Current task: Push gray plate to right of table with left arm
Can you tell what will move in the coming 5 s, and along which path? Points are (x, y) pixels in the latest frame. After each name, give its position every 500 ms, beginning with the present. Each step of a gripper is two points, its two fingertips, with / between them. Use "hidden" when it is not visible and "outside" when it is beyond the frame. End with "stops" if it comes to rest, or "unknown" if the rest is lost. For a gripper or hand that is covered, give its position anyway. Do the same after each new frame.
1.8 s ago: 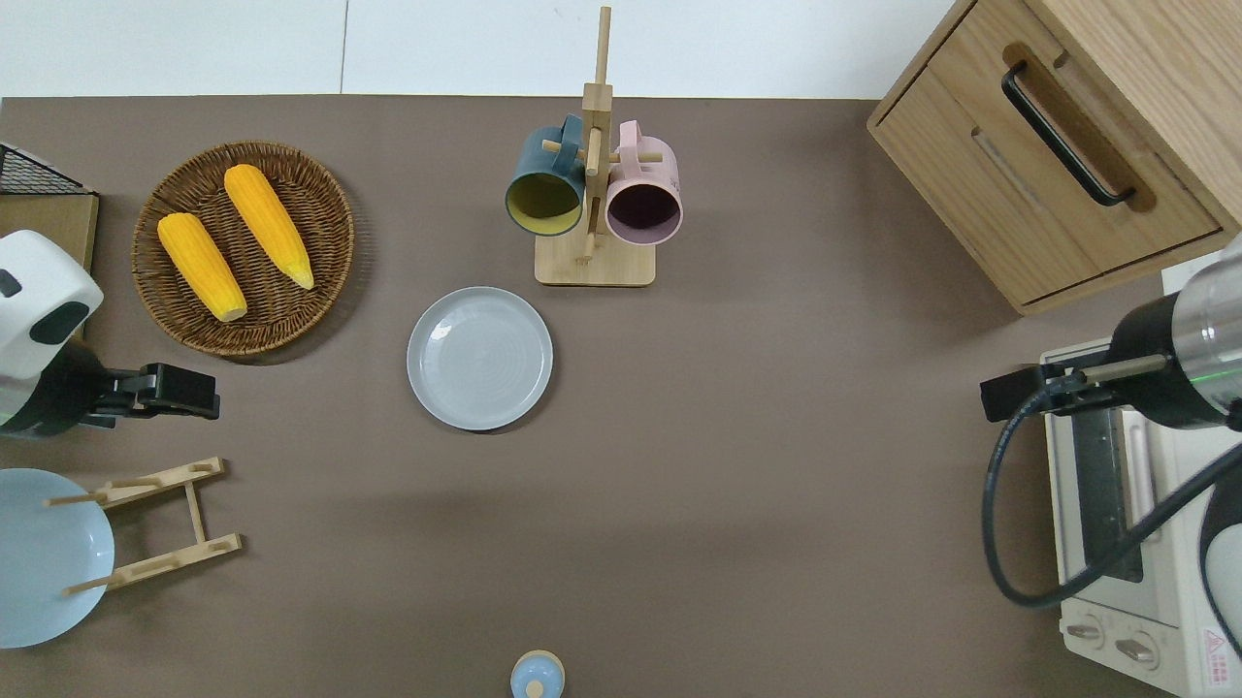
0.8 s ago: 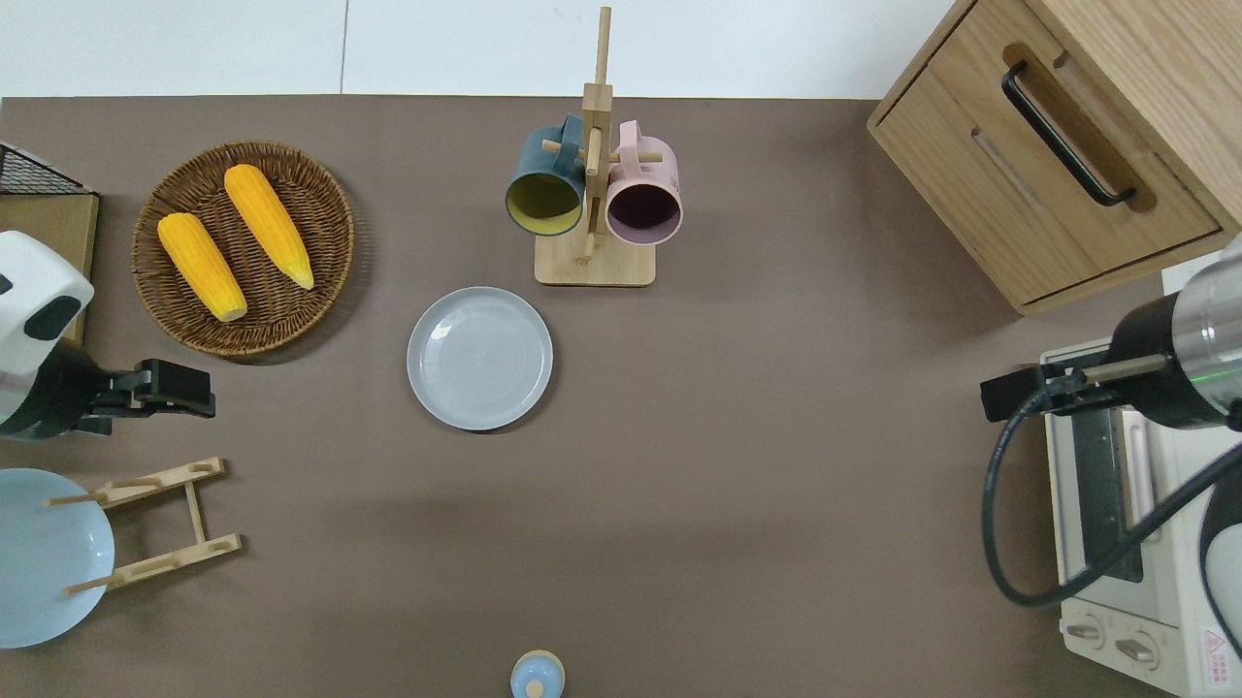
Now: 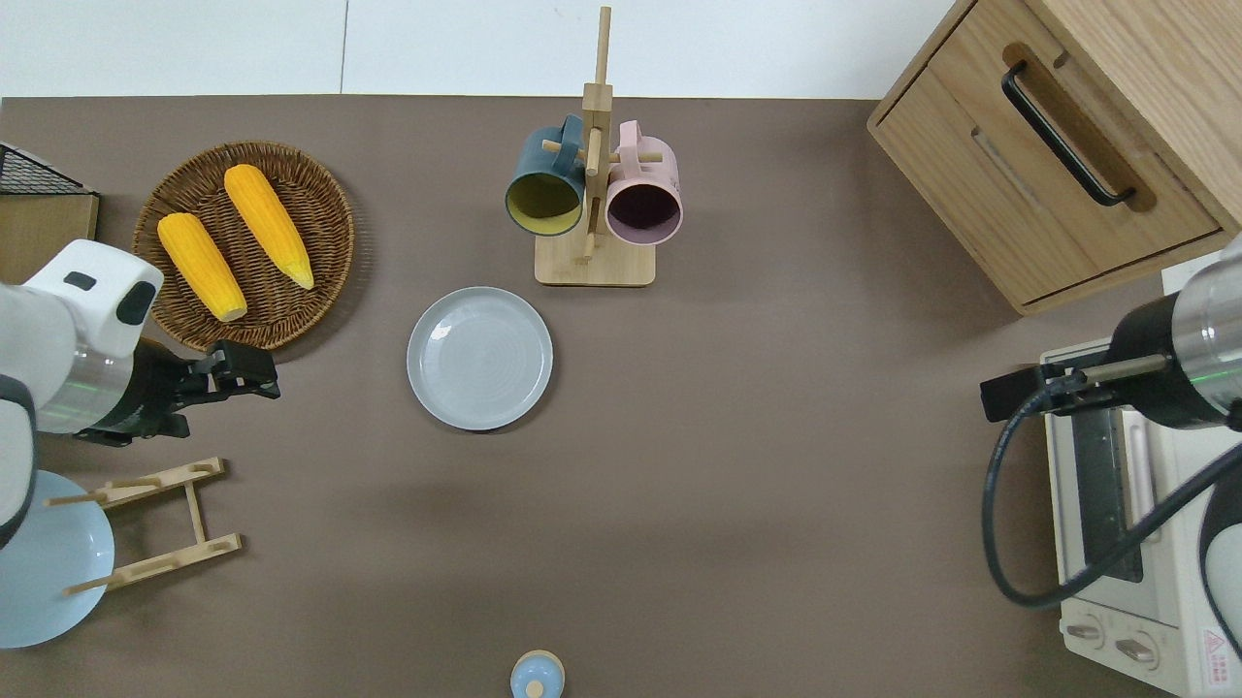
gray plate: (479, 359) (479, 359) (479, 359) (479, 359) (479, 359) (479, 359) (479, 359) (484, 361) (489, 364) (500, 368) (533, 377)
robot's left gripper: (273, 391)/(189, 427) (338, 391)/(262, 429) (386, 391)/(317, 427) (430, 385)/(367, 419) (446, 383)/(385, 414) (447, 383)/(387, 414) (448, 388)/(394, 416) (434, 400)/(418, 408) (428, 399)/(425, 401) (443, 403)/(441, 404) (477, 413)/(475, 414)

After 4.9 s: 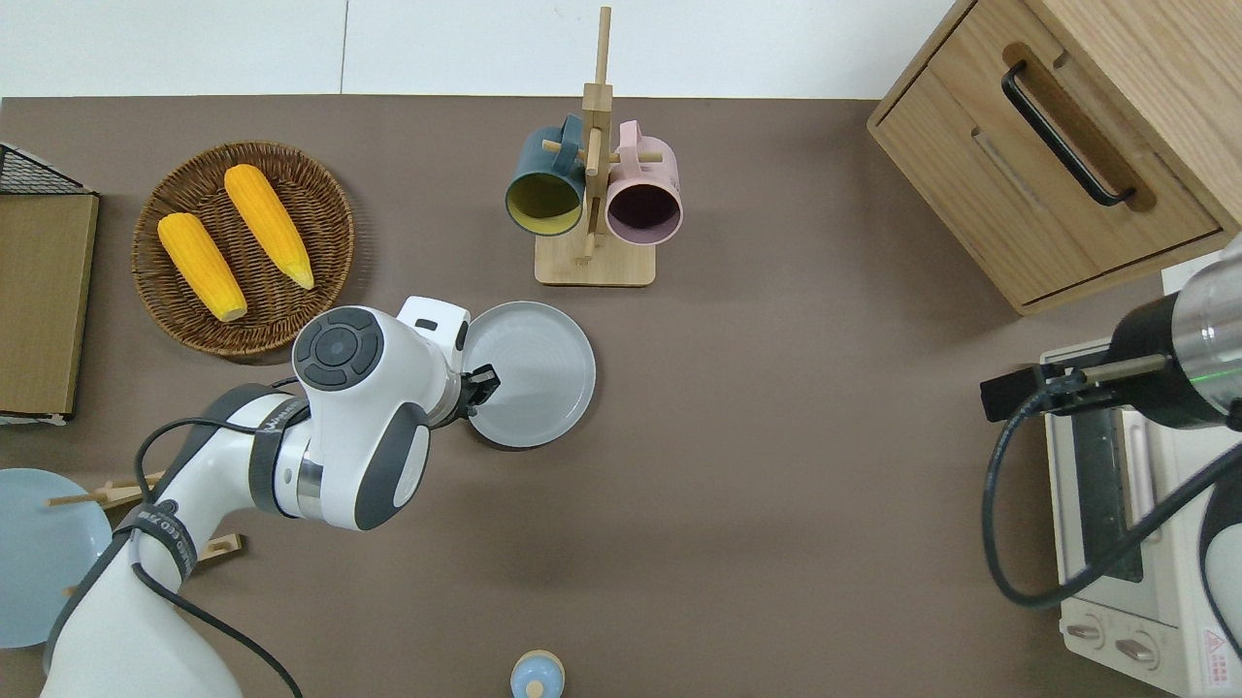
gray plate: (524, 374) (559, 383) (611, 392) (661, 390) (704, 394) (747, 399) (780, 400) (809, 402) (825, 405) stops
robot's left gripper: (469, 411)/(467, 412) (504, 421)/(502, 422) (559, 432)/(558, 434) (609, 431)/(607, 432) (654, 438)/(652, 440) (698, 443)/(696, 444) (728, 441)/(726, 442) (760, 443)/(758, 445) (770, 445)/(768, 447) (772, 443)/(763, 449) (782, 427)/(753, 448)

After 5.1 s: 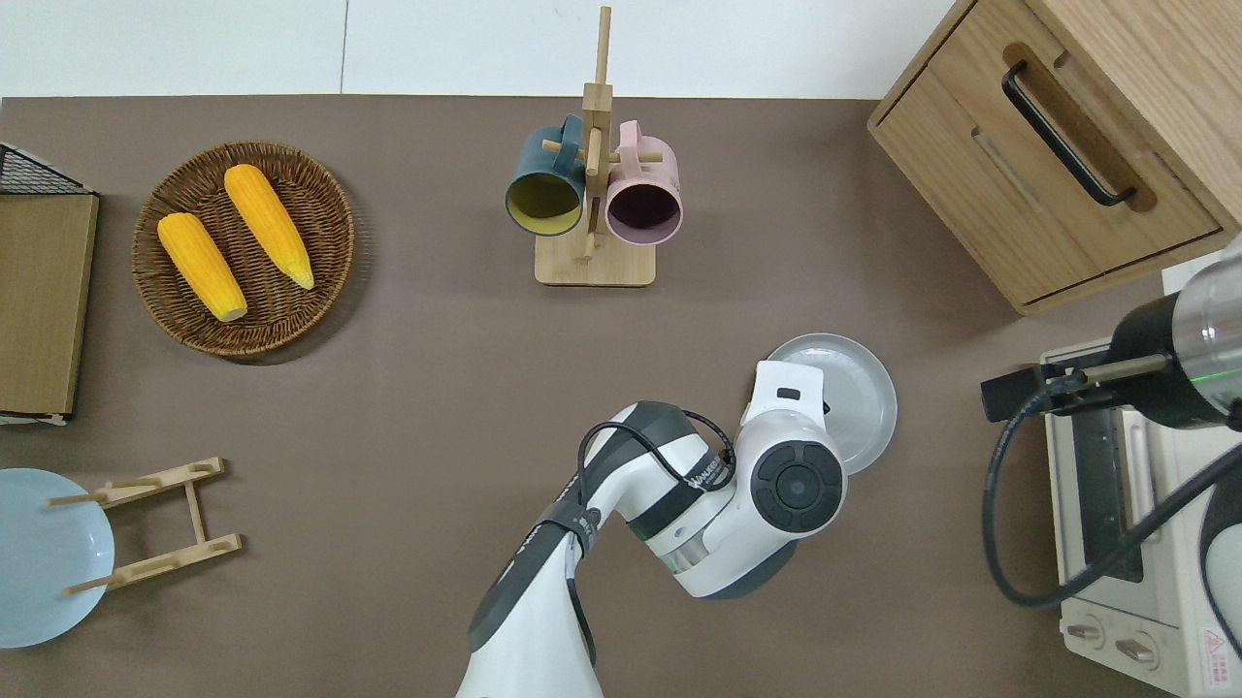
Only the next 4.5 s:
robot's left gripper: (785, 413)/(745, 442) (759, 384)/(699, 428) (684, 378)/(613, 416) (558, 349)/(471, 385) (429, 363)/(325, 388) (303, 364)/(193, 381) (187, 387)/(74, 396) (179, 406)/(69, 410) (174, 423)/(69, 427) (163, 420)/(60, 425)

